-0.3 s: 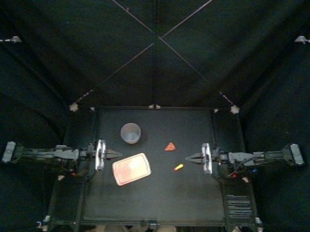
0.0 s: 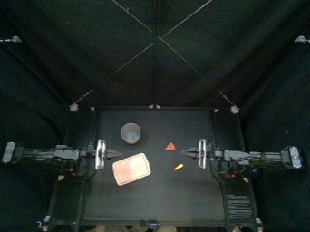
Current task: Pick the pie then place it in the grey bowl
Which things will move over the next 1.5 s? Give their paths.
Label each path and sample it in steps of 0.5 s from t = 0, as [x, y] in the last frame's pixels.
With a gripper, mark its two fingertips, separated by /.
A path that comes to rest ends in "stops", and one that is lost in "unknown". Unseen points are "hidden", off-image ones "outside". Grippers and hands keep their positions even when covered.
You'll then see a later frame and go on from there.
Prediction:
right gripper: [181, 151]/[181, 153] [174, 136]/[174, 147] [174, 134]/[172, 147] [169, 141]/[171, 153]

